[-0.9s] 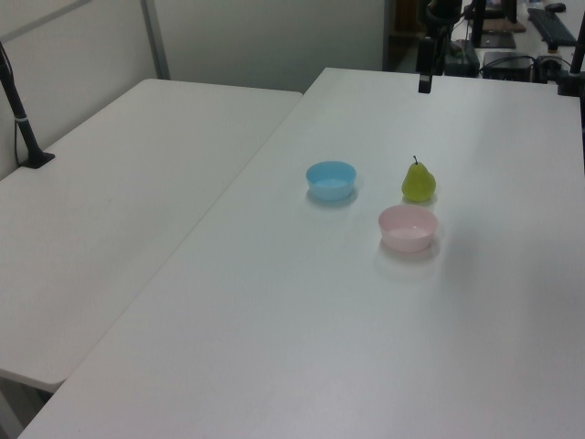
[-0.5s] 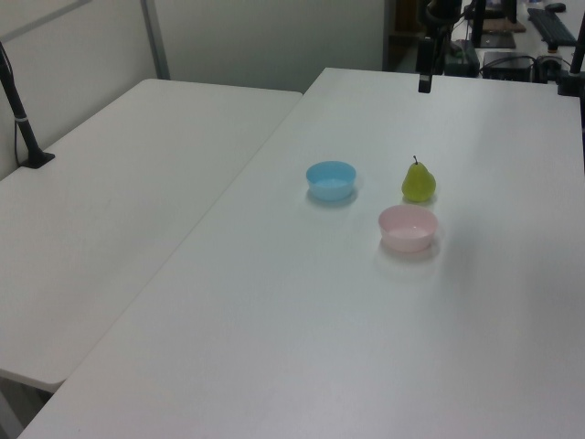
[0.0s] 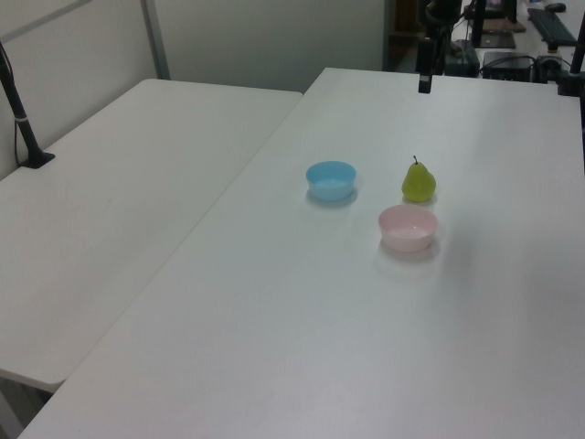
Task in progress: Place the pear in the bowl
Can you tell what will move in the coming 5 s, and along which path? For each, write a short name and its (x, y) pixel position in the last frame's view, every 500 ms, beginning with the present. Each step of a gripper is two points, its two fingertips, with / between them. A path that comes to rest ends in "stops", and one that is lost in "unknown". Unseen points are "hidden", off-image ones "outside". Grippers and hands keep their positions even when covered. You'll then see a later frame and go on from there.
green pear: (419, 183) (419, 183) (419, 183) (419, 183) (419, 183) (419, 183) (417, 158) (407, 187) (409, 216) stops
gripper: (437, 76)/(425, 93) (441, 86)/(427, 104) (436, 117)/(423, 136) (428, 147)/(416, 169) (421, 169)/(412, 190) (420, 173)/(413, 191) (419, 148)/(411, 167) (409, 176)/(399, 197) (410, 202)/(400, 225) (409, 198)/(397, 226) (405, 172)/(391, 199)

